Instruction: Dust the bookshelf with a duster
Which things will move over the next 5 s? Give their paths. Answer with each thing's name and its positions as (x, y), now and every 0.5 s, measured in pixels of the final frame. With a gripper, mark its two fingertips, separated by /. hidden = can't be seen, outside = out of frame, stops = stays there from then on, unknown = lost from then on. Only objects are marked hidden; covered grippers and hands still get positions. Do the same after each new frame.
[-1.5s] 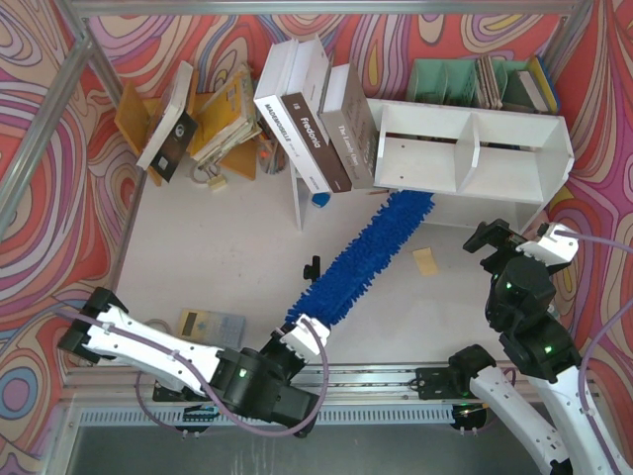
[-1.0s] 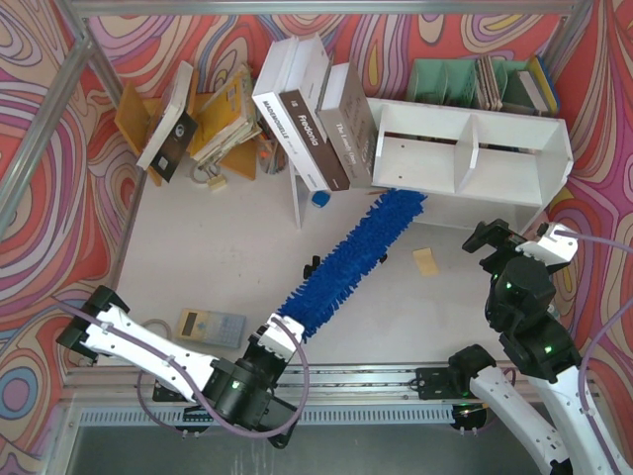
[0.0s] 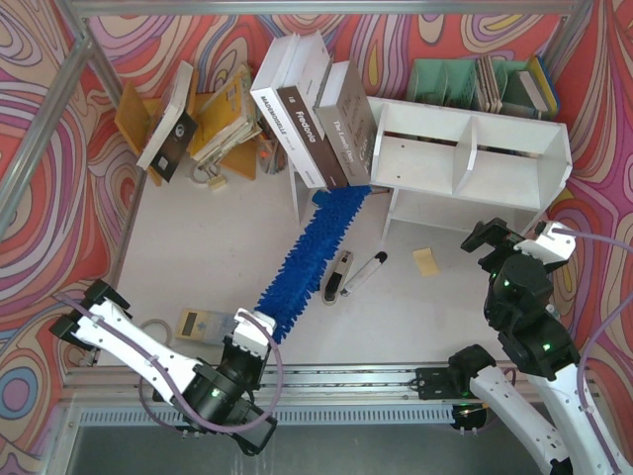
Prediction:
blue microfiber duster: (309, 259) (324, 252) (340, 245) (349, 240) (286, 233) (290, 233) (298, 241) (286, 237) (290, 241) (290, 237) (279, 227)
robot's left gripper: (256, 344)/(266, 349) (260, 325)/(270, 328) (291, 314)/(300, 318) (310, 315)/(319, 320) (265, 304)/(275, 307) (254, 304)/(265, 307) (264, 320)/(274, 322) (261, 310)/(270, 311) (255, 310)/(265, 311) (264, 318)/(273, 318) (249, 295)/(260, 296)

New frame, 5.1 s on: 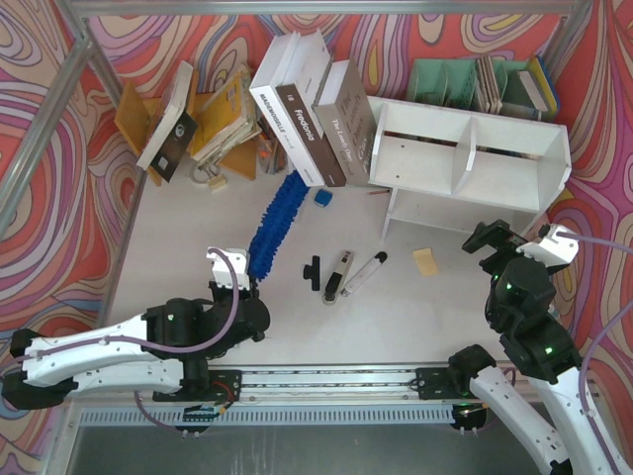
blue microfiber duster: (276, 224) (310, 221) (345, 224) (363, 234) (365, 236) (366, 235) (369, 241) (361, 234) (357, 235) (361, 225) (363, 222)
robot's left gripper: (248, 289)/(258, 290) (271, 280)/(281, 282) (316, 289)/(326, 293) (329, 305)/(338, 309) (332, 312)/(342, 316) (335, 306)/(345, 309) (341, 316)/(350, 319) (332, 297)/(341, 300) (323, 300)/(333, 303) (331, 289)/(342, 292) (330, 288)/(340, 291)

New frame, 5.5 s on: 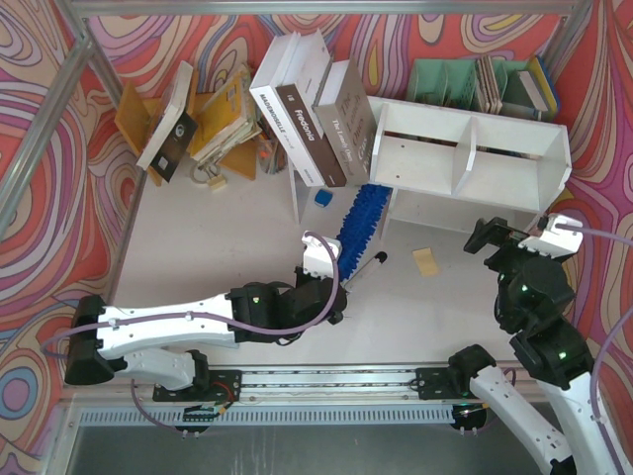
blue microfiber duster: (361, 222) (359, 224) (353, 235) (300, 227) (288, 232) (296, 239) (304, 229) (345, 227) (365, 234) (365, 235) (346, 226)
robot's left gripper: (328, 287)/(338, 290) (328, 287)/(338, 291) (321, 299)/(330, 302) (276, 288)/(285, 290) (269, 298)/(279, 299) (270, 314)/(280, 315) (279, 289)/(289, 290) (322, 288)/(331, 291) (336, 308)/(345, 311) (336, 309)/(345, 313) (317, 284)/(327, 287)
robot's right gripper: (482, 220)/(524, 235) (477, 225)/(519, 239) (473, 229)/(513, 243) stops

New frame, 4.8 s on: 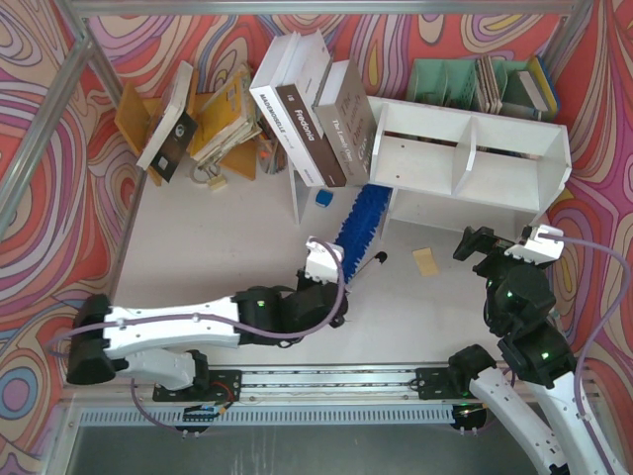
blue microfiber duster: (359, 227) (323, 226) (308, 233) (310, 243) (316, 257) (334, 270) (327, 214) (323, 161) (286, 120) (222, 101) (213, 104)
robot's left gripper: (327, 290)/(337, 294) (297, 286)/(307, 289) (266, 290)/(277, 292) (261, 311)/(271, 315) (250, 320)/(259, 328) (255, 330)/(263, 340) (253, 289)/(263, 298) (242, 260)/(254, 268) (237, 239)/(250, 246) (186, 217)/(200, 220) (197, 232)/(210, 235)
robot's right gripper: (470, 228)/(510, 241) (470, 228)/(510, 242) (470, 228)/(510, 242) (467, 223)/(508, 236) (462, 209)/(502, 223) (468, 204)/(509, 219) (475, 206)/(518, 221) (477, 213)/(519, 228) (474, 215)/(516, 229) stops

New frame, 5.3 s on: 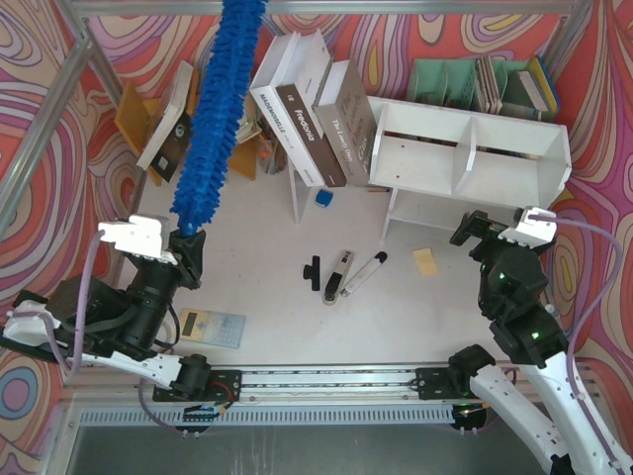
blue microfiber duster: (220, 108) (221, 97) (211, 70) (216, 85) (239, 145) (262, 185) (272, 213) (270, 217) (248, 172) (212, 119) (229, 87)
robot's left gripper: (194, 228)/(207, 231) (197, 211)/(211, 215) (188, 165)/(203, 167) (194, 182)/(207, 183) (215, 222)/(226, 223) (238, 246)/(247, 247) (253, 272)/(262, 272) (253, 278)/(261, 277) (233, 238)/(242, 238) (191, 215)/(202, 215) (200, 198)/(210, 202)
robot's right gripper: (469, 214)/(510, 228) (469, 214)/(510, 228) (469, 214)/(510, 228) (468, 214)/(509, 228) (468, 215)/(509, 228) (467, 214)/(507, 228) (467, 215)/(508, 228) (467, 215)/(508, 228) (467, 215)/(508, 229) (455, 211)/(496, 219) (444, 176)/(481, 183)

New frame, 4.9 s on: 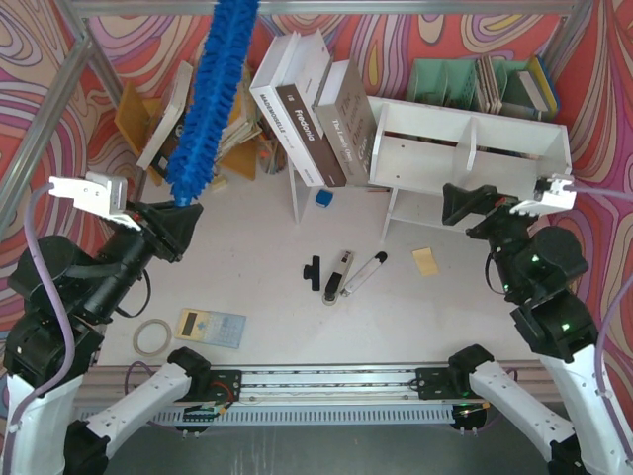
blue microfiber duster: (216, 89) (313, 81) (400, 99) (405, 111) (433, 137) (430, 140) (451, 138) (452, 175) (453, 214) (450, 252) (435, 281)
robot's left gripper: (191, 200)/(202, 204) (263, 191)/(272, 198) (329, 204)/(338, 213) (340, 206)/(349, 214) (349, 224)/(358, 233) (346, 220)/(356, 228) (351, 222)/(360, 231) (357, 236)/(365, 245) (284, 196)/(326, 219) (266, 201)/(309, 218) (262, 204)/(306, 220)
robot's right gripper: (448, 185)/(486, 191) (406, 127)/(426, 133) (397, 109)/(411, 121) (406, 125)/(420, 129) (409, 126)/(425, 135) (420, 139)/(438, 154) (404, 142)/(422, 159) (417, 158)/(420, 162) (451, 195)/(451, 200) (424, 244)/(424, 250) (413, 275)/(414, 281)

